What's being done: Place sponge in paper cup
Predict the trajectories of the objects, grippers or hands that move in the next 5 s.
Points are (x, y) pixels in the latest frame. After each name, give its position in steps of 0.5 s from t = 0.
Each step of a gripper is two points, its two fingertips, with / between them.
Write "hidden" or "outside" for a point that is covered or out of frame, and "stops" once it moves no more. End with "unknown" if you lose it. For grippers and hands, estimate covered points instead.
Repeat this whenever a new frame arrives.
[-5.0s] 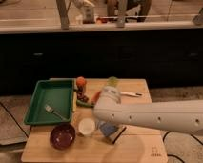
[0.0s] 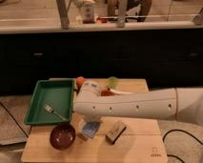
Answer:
robot's right gripper: (94, 123)/(93, 123) (94, 123)/(93, 123) (94, 124)/(92, 124) (94, 124)/(92, 124) (94, 125)/(92, 125) (93, 125)/(92, 126) (93, 126)/(91, 126) (93, 127)/(91, 127) (93, 127)/(92, 127) (93, 127)/(91, 127) (91, 125)/(89, 126)

